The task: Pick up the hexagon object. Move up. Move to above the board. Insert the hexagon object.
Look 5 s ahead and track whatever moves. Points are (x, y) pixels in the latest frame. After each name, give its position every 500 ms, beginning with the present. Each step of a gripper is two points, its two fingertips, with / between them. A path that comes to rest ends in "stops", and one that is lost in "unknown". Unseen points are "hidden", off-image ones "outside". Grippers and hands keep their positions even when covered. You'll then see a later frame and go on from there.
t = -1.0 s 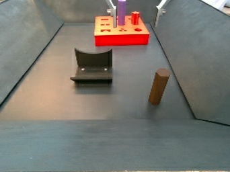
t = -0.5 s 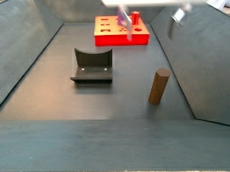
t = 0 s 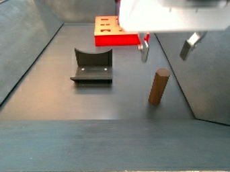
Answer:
brown hexagonal peg: (159, 87) (159, 87) (159, 86) (160, 86) (159, 86) (161, 78) (165, 70) (186, 54) (201, 33) (190, 16) (164, 3)
gripper: (146, 61)/(180, 59) (147, 79)/(178, 74) (147, 86)/(176, 80) (157, 84)/(170, 82) (155, 84)/(168, 81) (156, 76)/(170, 74) (161, 65)/(176, 63) (184, 47)/(199, 46) (200, 24)/(215, 24) outside outside

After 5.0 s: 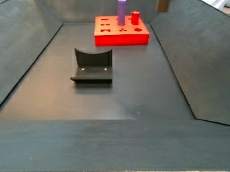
brown hexagonal peg: (164, 3) hidden hidden hidden hidden (152, 3) (156, 6) (159, 14) (151, 16) (142, 17) (138, 17)
gripper: outside outside outside outside outside outside outside (154, 8)/(165, 8) (147, 10)/(156, 10) (138, 12)/(147, 12) (133, 12)/(142, 13)

